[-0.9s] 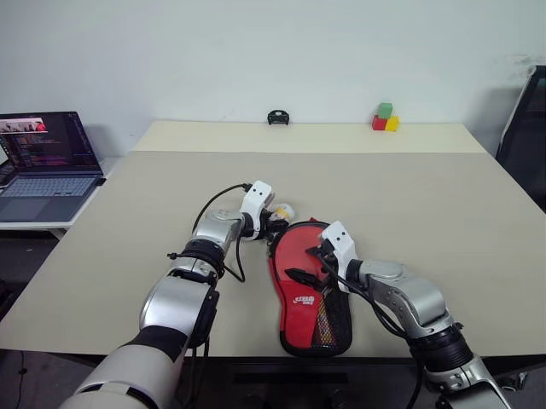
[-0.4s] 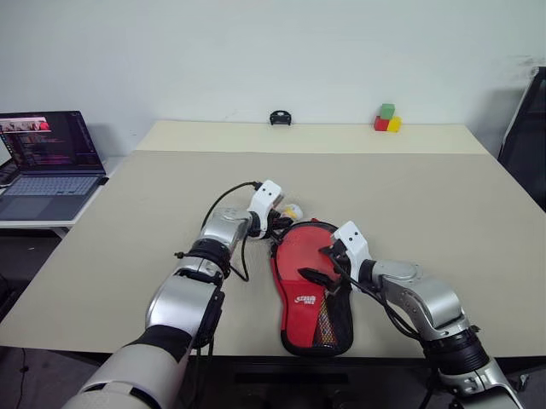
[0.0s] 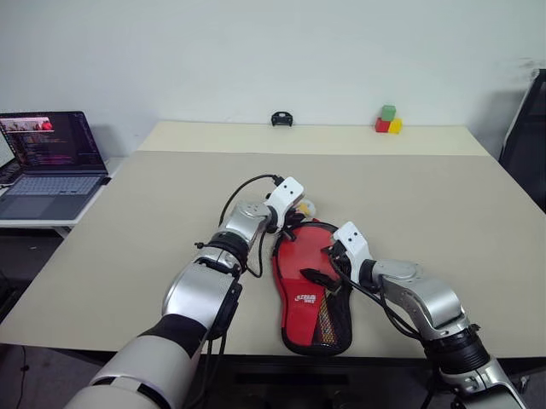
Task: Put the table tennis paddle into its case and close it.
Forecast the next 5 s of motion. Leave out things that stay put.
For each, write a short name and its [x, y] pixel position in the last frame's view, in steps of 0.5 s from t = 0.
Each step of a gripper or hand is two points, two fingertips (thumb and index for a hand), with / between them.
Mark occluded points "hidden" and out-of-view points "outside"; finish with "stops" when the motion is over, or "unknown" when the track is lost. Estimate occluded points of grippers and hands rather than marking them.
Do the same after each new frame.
white plush zipper charm: [304, 209] [312, 199] hidden hidden hidden hidden hidden [348, 216] stops
white handheld controller: hidden hidden hidden [14, 190] [12, 232] [5, 252] hidden hidden hidden hidden hidden
left gripper: [301, 209]/[305, 216] [310, 198]/[313, 204] [317, 195]/[320, 201] [341, 204]/[344, 210] [350, 208]/[352, 214] [350, 215]/[352, 221] [345, 206]/[357, 228] [317, 183]/[334, 206] [284, 189]/[300, 211] [285, 213]/[298, 240] [301, 225]/[313, 253]
right gripper: [320, 250]/[299, 271] [322, 251]/[300, 271] [323, 251]/[299, 269] [328, 256]/[303, 273] [328, 258]/[304, 274] [328, 258]/[303, 274] [324, 257]/[300, 274] [323, 254]/[300, 271] [329, 262]/[306, 280] [343, 250]/[322, 266] [346, 225]/[325, 236]
human hand: outside outside outside [15, 165]/[38, 176] [17, 202]/[45, 223] [10, 228]/[37, 243] outside outside outside outside outside

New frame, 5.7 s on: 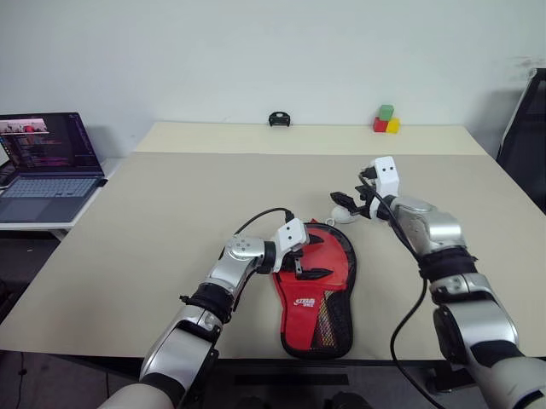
white plush zipper charm: [345, 214] [342, 214] [340, 216] [359, 218] [387, 255] [403, 312] [407, 374] [392, 400] [369, 400] [357, 400] [347, 396]
red and black paddle case: [314, 289] [314, 289] [314, 289] [314, 289] [315, 290] [317, 293] [324, 297] stops
left gripper: [324, 240]/[334, 272] [323, 244]/[333, 275] [323, 242]/[333, 273] [322, 240]/[333, 271] [323, 242]/[333, 273] [325, 245]/[335, 276] [324, 245]/[335, 276] [324, 246]/[334, 277] [324, 246]/[334, 277] [326, 246]/[335, 277] [312, 236]/[324, 266]
right gripper: [352, 189]/[330, 194] [344, 204]/[329, 208] [337, 209]/[331, 212] [353, 210]/[347, 212] [380, 246]/[374, 249] [393, 305]/[387, 309] [396, 367]/[390, 374] [379, 400]/[373, 406] [375, 397]/[367, 407] [369, 332]/[357, 369] [387, 266]/[372, 290]

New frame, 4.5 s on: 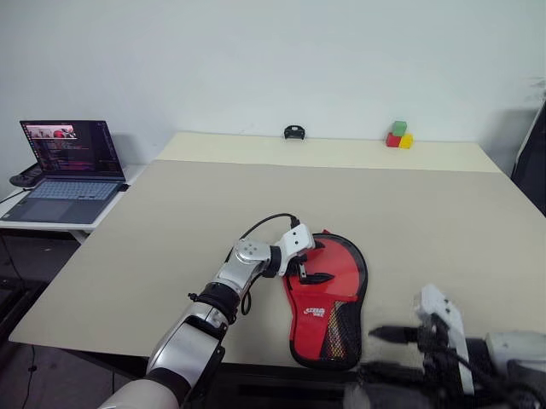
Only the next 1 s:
white plush zipper charm: [357, 400] [347, 396] [345, 397]
left gripper: [326, 246]/[335, 277] [312, 236]/[324, 266] [291, 223]/[306, 251]
right gripper: [369, 332]/[357, 369] [387, 266]/[372, 290] [401, 223]/[385, 239]

